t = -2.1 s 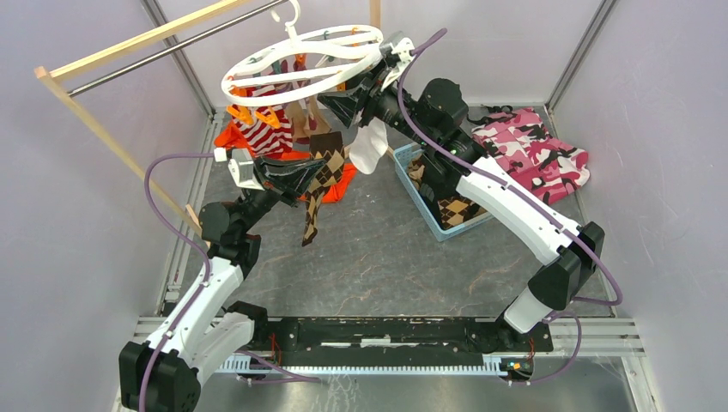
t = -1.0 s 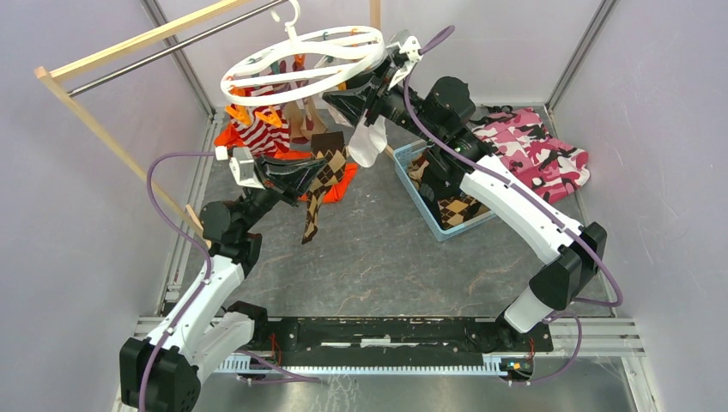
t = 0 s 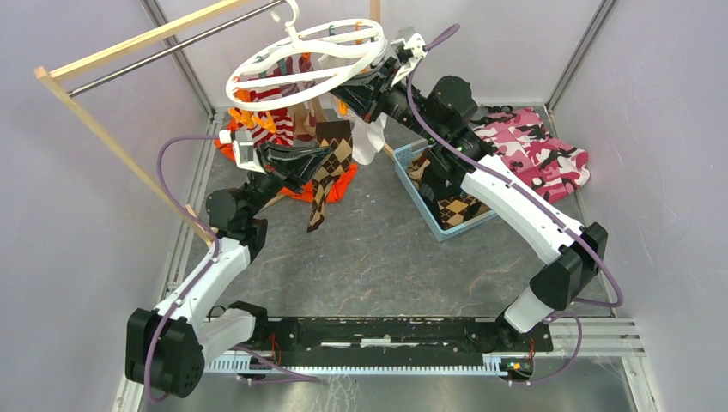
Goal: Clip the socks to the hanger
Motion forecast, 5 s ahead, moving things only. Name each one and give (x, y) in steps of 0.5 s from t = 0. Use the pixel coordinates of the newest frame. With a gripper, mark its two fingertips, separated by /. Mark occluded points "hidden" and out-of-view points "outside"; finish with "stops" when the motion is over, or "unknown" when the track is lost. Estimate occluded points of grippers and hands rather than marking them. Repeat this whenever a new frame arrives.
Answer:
brown argyle sock: (330, 168) (333, 165) (336, 162) (337, 159) (338, 157) (338, 153) (338, 150) (338, 150) (338, 149) (340, 148) (344, 143)
robot's left gripper: (330, 146)/(330, 146) (334, 141)/(334, 141) (338, 141)/(338, 141) (339, 137)/(339, 137) (339, 133)/(339, 133) (339, 127)/(339, 127) (338, 124)/(338, 124) (340, 124)/(340, 124) (339, 122)/(339, 122) (339, 120)/(340, 122) (329, 124)/(339, 133)
robot's right gripper: (332, 83)/(333, 82) (331, 84)/(332, 83) (330, 85)/(331, 84) (330, 85)/(330, 84) (329, 85)/(330, 84) (329, 85)/(330, 85) (329, 85)/(330, 85) (329, 85)/(330, 85) (328, 88)/(331, 83) (328, 102)/(342, 82) (368, 131)/(380, 97)

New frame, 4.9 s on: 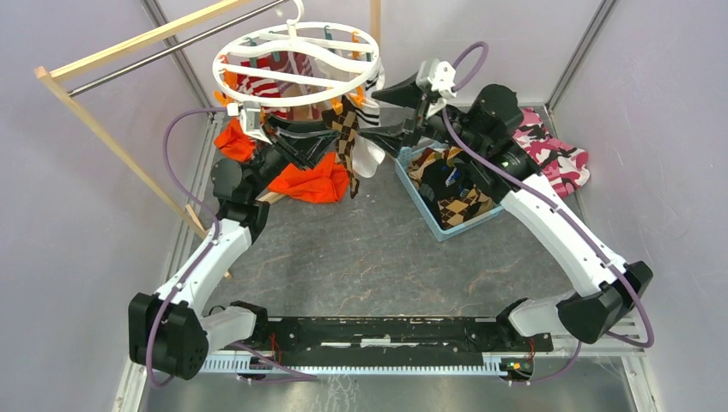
brown argyle sock: (346, 142) (332, 151) (343, 146) (344, 146) (345, 146) (338, 148) stops
brown argyle sock: (458, 208) (458, 208) (458, 208) (458, 208) (458, 208) (457, 171) (435, 158) (401, 181) (367, 206) (338, 227) (342, 219)
robot's left gripper: (331, 122)/(339, 130) (312, 143)/(332, 156) (293, 165)/(319, 172) (287, 176)/(314, 180) (284, 179)/(311, 182) (282, 177)/(309, 182) (299, 172)/(318, 181) (312, 203)/(315, 192) (317, 223)/(314, 205) (317, 221)/(313, 206) (313, 231)/(306, 214)
robot's right gripper: (360, 128)/(373, 94) (418, 141)/(433, 113) (446, 192)/(451, 165) (463, 215)/(459, 197) (458, 205)/(458, 203) (465, 164)/(465, 164) (441, 141)/(441, 141) (394, 188)/(394, 188) (349, 208)/(349, 208) (334, 217)/(334, 217) (343, 200)/(343, 200)

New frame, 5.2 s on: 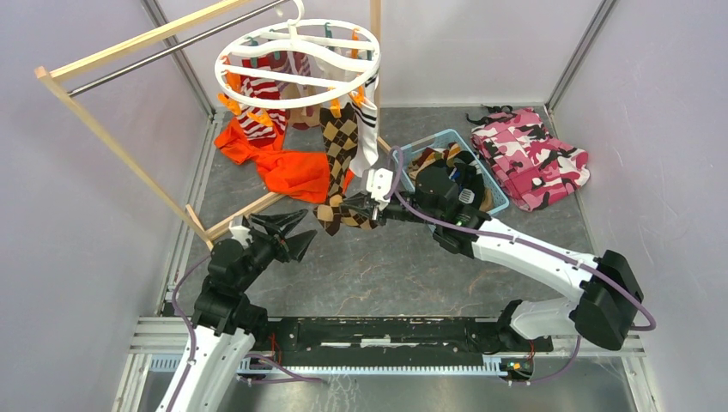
brown argyle sock: (344, 216) (336, 225) (328, 231) (321, 226) (317, 217) (315, 209) (318, 212) (321, 209) (340, 209) (351, 214) (351, 213)
robot's left gripper: (315, 229)/(307, 211) (317, 217)/(312, 206) (314, 206)/(314, 206) (320, 198)/(320, 198) (328, 192)/(328, 192) (328, 181)/(328, 181) (332, 183)/(332, 183) (332, 186)/(332, 186) (311, 176)/(329, 209) (316, 172)/(329, 193) (325, 180)/(330, 192)
robot's right gripper: (340, 203)/(340, 203) (328, 220)/(328, 220) (334, 219)/(334, 219) (351, 223)/(349, 199) (349, 220)/(342, 191) (341, 210)/(332, 181) (338, 194)/(328, 168) (333, 176)/(332, 176) (333, 181)/(333, 181) (338, 190)/(338, 190) (336, 188)/(336, 188)

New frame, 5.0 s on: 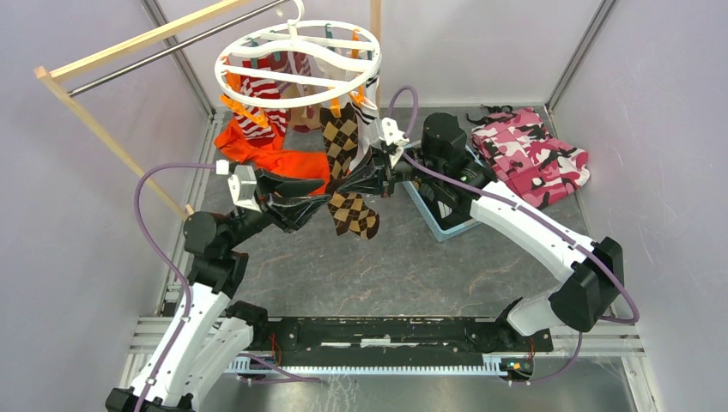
brown argyle sock: (351, 213) (349, 213) (328, 219) (305, 225) (300, 225) (301, 225) (302, 226) (303, 226) (303, 226) (303, 223) (300, 213)
robot's left gripper: (325, 181)/(330, 192) (330, 186)/(330, 186) (317, 199)/(317, 199) (293, 203)/(293, 203) (289, 204)/(289, 204) (289, 205)/(289, 205) (290, 205)/(290, 205) (291, 205)/(291, 205) (291, 205)/(291, 205) (289, 204)/(289, 204) (287, 195)/(287, 195)
robot's right gripper: (336, 188)/(336, 188) (335, 190)/(335, 190) (339, 190)/(335, 169) (304, 183)/(305, 146) (264, 159)/(281, 129) (248, 147)/(272, 122) (235, 125)/(262, 105) (237, 118)/(261, 104) (248, 102)/(256, 98) (252, 106)/(255, 104) (253, 98)/(257, 96)

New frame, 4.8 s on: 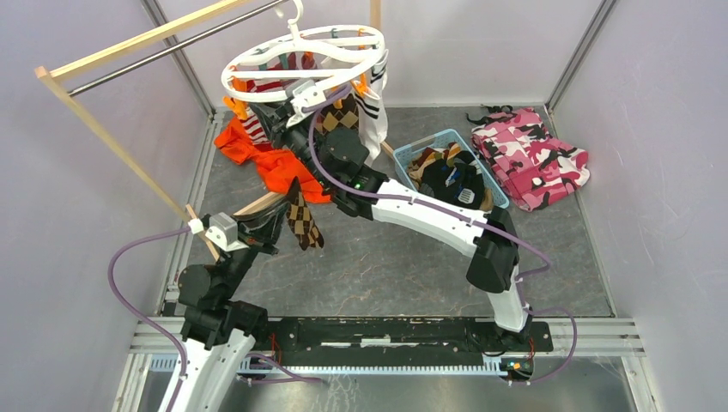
white round clip hanger: (304, 65) (306, 60) (308, 58) (312, 56) stops
brown argyle sock: (338, 138) (348, 131) (350, 128) (351, 126) (353, 125) (353, 124) (354, 124) (353, 125) (359, 128) (367, 129) (368, 133)
brown argyle sock: (303, 219) (295, 203) (296, 187) (298, 173) (297, 170) (299, 166) (299, 163) (301, 163) (302, 160) (311, 147) (314, 159)
white sock with black stripes: (372, 124) (371, 117) (375, 114) (377, 110) (382, 110) (384, 108) (383, 109) (383, 108) (386, 115) stops
robot's left gripper: (287, 199)/(287, 199) (286, 180)/(286, 180) (286, 156)/(286, 156) (289, 142)/(289, 142) (287, 136)/(287, 136) (287, 132)/(287, 132) (285, 128)/(285, 128) (286, 126)/(286, 126) (285, 125)/(286, 126) (270, 130)/(295, 140) (276, 149)/(306, 163)
robot's right gripper: (253, 99)/(257, 97) (259, 96)/(263, 94) (265, 94)/(268, 92) (268, 95)/(272, 93) (271, 94)/(274, 93) (271, 95)/(275, 93) (272, 95)/(276, 93) (272, 95)/(276, 93) (265, 103)/(283, 93) (284, 113)/(308, 93) (320, 137)/(336, 105)

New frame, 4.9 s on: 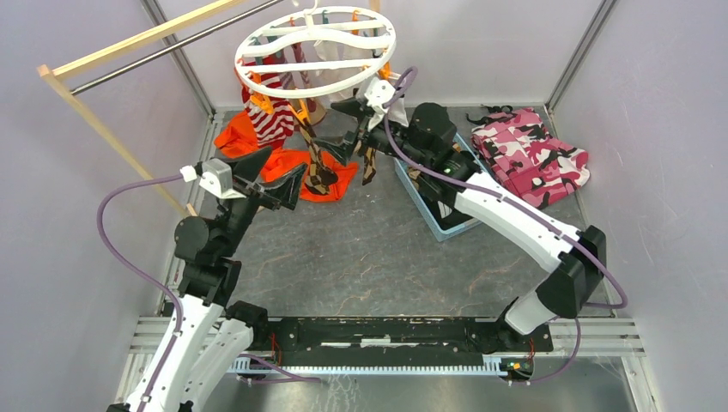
brown argyle sock: (369, 133) (361, 130) (363, 132) (358, 132) (357, 132) (359, 131) (361, 131) (361, 131) (361, 131) (357, 133) (337, 145)
brown argyle sock: (315, 159) (309, 153) (305, 157) (302, 152) (306, 150) (313, 149) (320, 148) (318, 149) (306, 153) (299, 152) (283, 148)
white sock with black stripes: (392, 115) (386, 120) (388, 121) (383, 123) (382, 123) (384, 122) (385, 121) (385, 121) (385, 121) (381, 126) (364, 143)
robot's left gripper: (274, 146)/(304, 161) (284, 164)/(312, 175) (292, 165)/(316, 170) (305, 157)/(316, 158) (320, 154)/(322, 154) (331, 154)/(333, 154) (341, 160)/(342, 160) (339, 167)/(340, 167) (324, 177)/(327, 178) (306, 178)/(314, 180) (291, 177)/(301, 178)
robot's right gripper: (315, 136)/(332, 105) (363, 141)/(379, 108) (412, 143)/(430, 117) (418, 153)/(435, 129) (414, 161)/(427, 136) (382, 173)/(390, 143) (369, 171)/(377, 141) (380, 153)/(394, 127) (380, 133)/(396, 114) (380, 119)/(381, 117) (360, 140)/(360, 139)

